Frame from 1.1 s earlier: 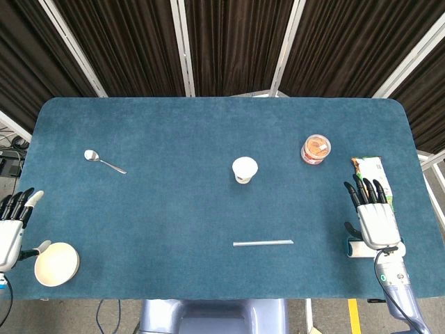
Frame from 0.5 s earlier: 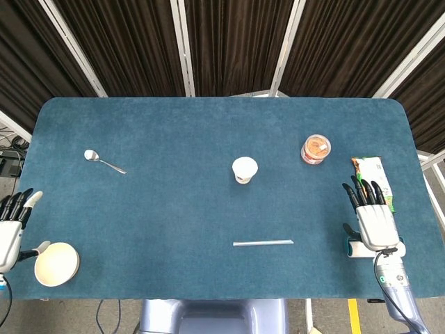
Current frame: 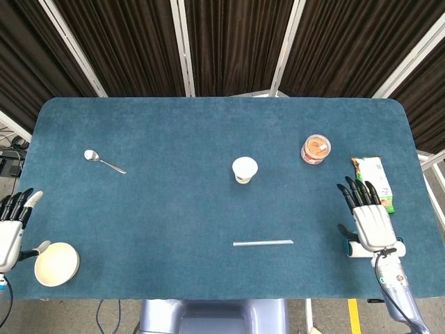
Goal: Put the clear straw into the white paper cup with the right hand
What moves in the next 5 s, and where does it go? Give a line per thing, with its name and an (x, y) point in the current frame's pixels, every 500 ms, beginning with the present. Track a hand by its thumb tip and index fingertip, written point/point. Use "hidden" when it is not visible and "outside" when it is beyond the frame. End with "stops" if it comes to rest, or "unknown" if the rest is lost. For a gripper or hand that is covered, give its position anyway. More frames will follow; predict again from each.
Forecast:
clear straw: (263, 243) (263, 243) (263, 243) (263, 243) (263, 243) (263, 240) (262, 236) (255, 214) (254, 174) (244, 152) (239, 149)
right hand: (339, 225)/(338, 185) (316, 232)/(313, 209) (286, 244)/(283, 228) (268, 248)/(265, 234) (254, 245)/(252, 233) (253, 243)/(251, 235) (252, 239)/(251, 233) (247, 218)/(246, 212) (247, 173)/(248, 166) (239, 151)/(241, 145) (236, 148)/(238, 142)

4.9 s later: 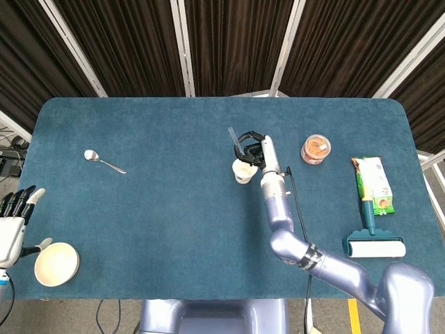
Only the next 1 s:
clear straw: (240, 148) (238, 152) (234, 158)

